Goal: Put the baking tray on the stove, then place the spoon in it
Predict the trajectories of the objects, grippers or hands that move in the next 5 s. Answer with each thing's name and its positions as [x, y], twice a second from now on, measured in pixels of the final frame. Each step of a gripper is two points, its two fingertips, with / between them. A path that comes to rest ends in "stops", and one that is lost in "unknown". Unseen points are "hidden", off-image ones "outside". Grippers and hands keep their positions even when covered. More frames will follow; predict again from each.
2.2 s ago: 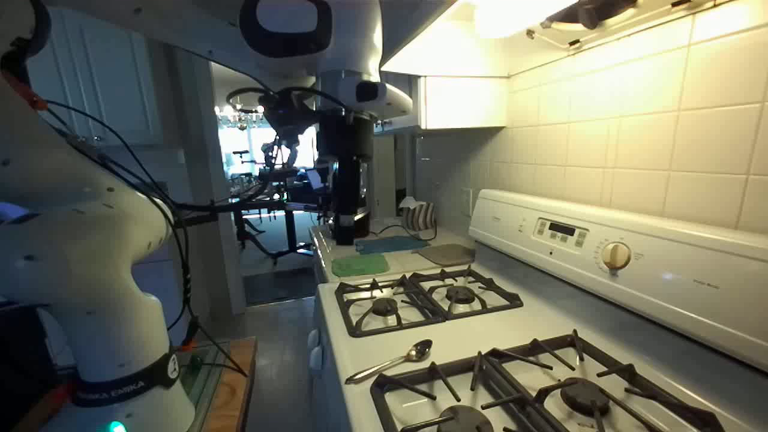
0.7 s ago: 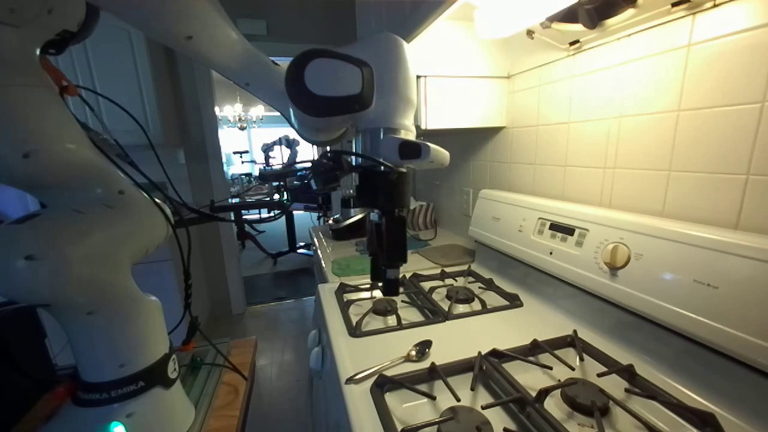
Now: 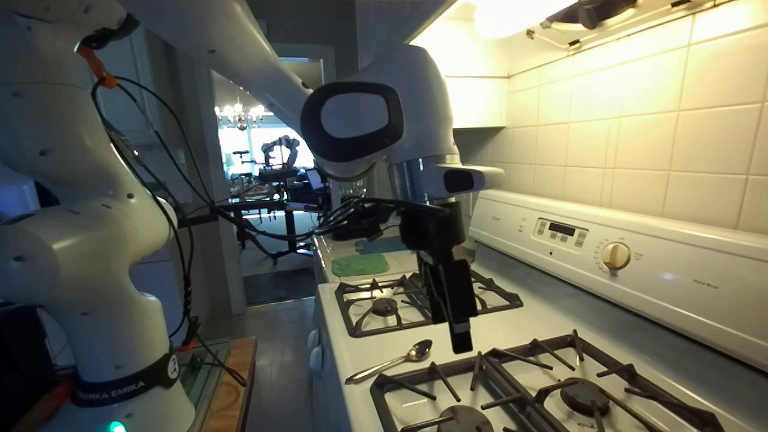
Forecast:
gripper: [463, 351]/[442, 325] [504, 404]/[476, 363] outside/[511, 407] outside/[523, 414] outside/[525, 418] outside outside outside outside outside outside

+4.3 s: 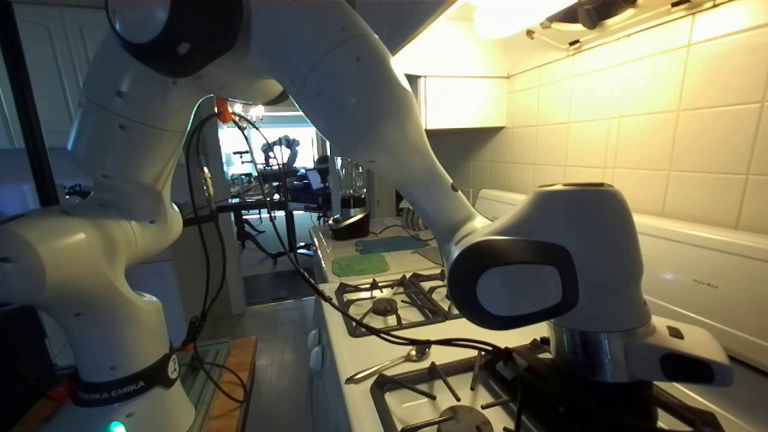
dark metal baking tray: hidden hidden hidden hidden hidden hidden [626, 424] [623, 414] [614, 402] [611, 397] [607, 391]
gripper: outside outside outside outside outside outside outside [585, 418]/[583, 417] [562, 385]/[560, 383] [556, 377]/[554, 375] [545, 369]/[543, 368]

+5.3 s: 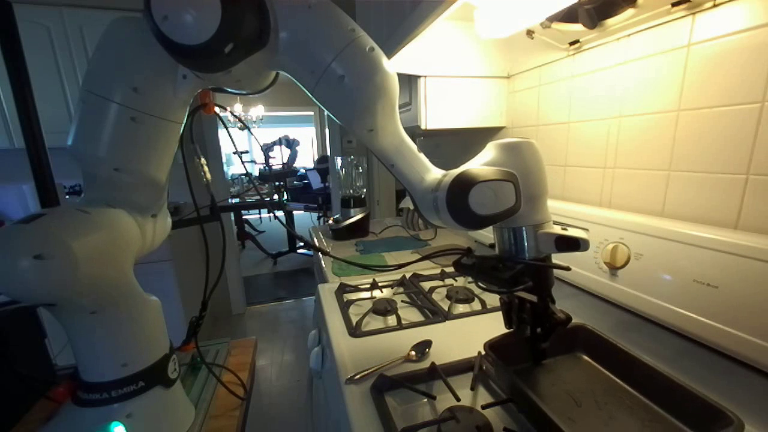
gripper: [539, 360]/[537, 359] [542, 346]/[540, 345] [542, 345]/[540, 344] [546, 343]/[538, 339] [556, 343]/[532, 331] [562, 341]/[527, 325] [552, 346]/[516, 327] [497, 338]/[464, 316] [431, 341]/[405, 318] [402, 350]/[377, 327] [407, 353]/[379, 330]

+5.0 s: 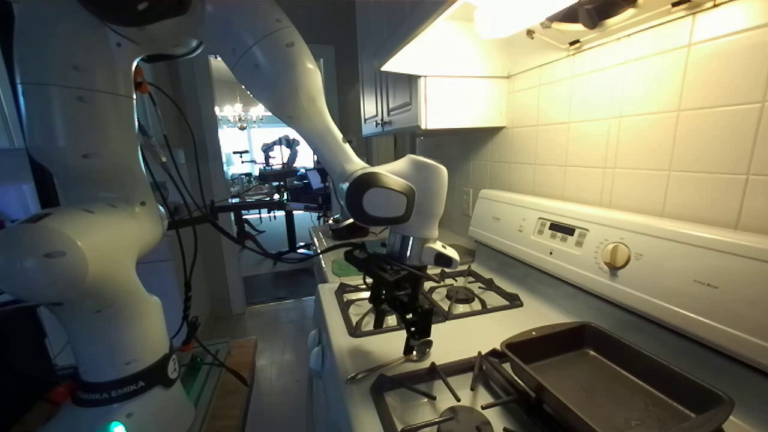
silver spoon: [394, 361] [394, 361] [394, 361] [394, 361] [398, 360] [416, 347] [437, 329] [473, 322] [490, 326] [509, 335] [520, 342]
gripper: [407, 353]/[379, 330] [411, 358]/[382, 334] [404, 366]/[384, 349] [397, 363]/[393, 360] [400, 363]/[398, 361] [419, 351]/[416, 349] [441, 333]/[439, 331] [475, 325]/[472, 323] [494, 332]/[491, 330] [515, 340]/[511, 338] [522, 350]/[519, 348]

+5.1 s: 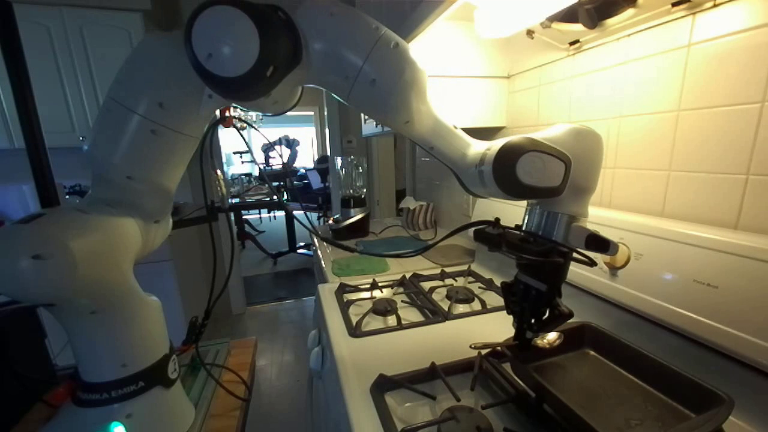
silver spoon: [521, 343] [526, 342] [527, 342] [528, 342] [528, 342] [535, 353] [582, 374] [608, 385] stops
gripper: [522, 350]/[519, 348] [527, 350]/[524, 347] [530, 348]/[527, 346] [528, 349]/[525, 347] [527, 349]/[525, 347] [533, 359]/[531, 356] [537, 368]/[528, 356] [543, 368]/[531, 352] [576, 360]/[549, 331] [576, 347]/[545, 316] [567, 335]/[532, 304]

